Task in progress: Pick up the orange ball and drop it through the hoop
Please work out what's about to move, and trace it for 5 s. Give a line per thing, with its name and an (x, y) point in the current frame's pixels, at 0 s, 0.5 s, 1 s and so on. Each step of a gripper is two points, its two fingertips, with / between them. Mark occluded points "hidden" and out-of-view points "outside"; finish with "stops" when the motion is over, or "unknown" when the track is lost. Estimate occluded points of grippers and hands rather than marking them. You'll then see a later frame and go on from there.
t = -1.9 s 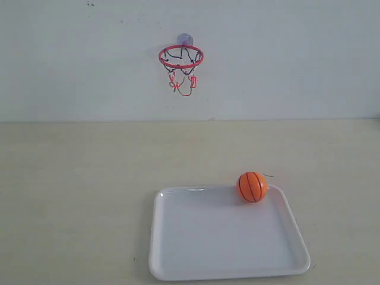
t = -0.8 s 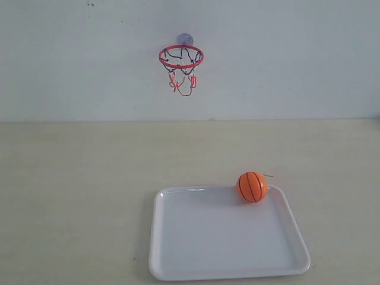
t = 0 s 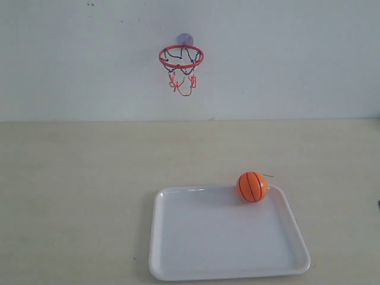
orange mini basketball: (252, 187) (252, 187) (252, 187) (253, 186) (241, 152) (226, 113) (202, 51) (188, 28) (185, 28) (178, 61) (165, 117)
robot's right gripper: outside (272, 168)/(306, 166) (244, 167)/(272, 167) (233, 181)/(265, 177) (238, 190)/(262, 187) (213, 108)/(237, 107) (191, 30)/(212, 34) (175, 31)/(194, 36) (176, 28)/(196, 32) (174, 28)/(198, 32) (173, 28)/(201, 32)

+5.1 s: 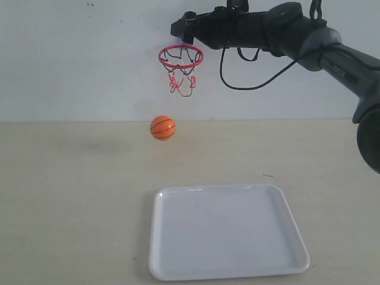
orange mini basketball: (163, 128) (131, 178) (62, 205) (11, 216) hidden hidden hidden hidden hidden hidden hidden
robot's right gripper: (172, 29)/(201, 34) (204, 45)/(218, 49) (220, 72)/(220, 72) (229, 57)/(229, 57) (232, 109)/(232, 109) outside (290, 278)/(290, 278) (374, 223)/(374, 223) outside outside outside

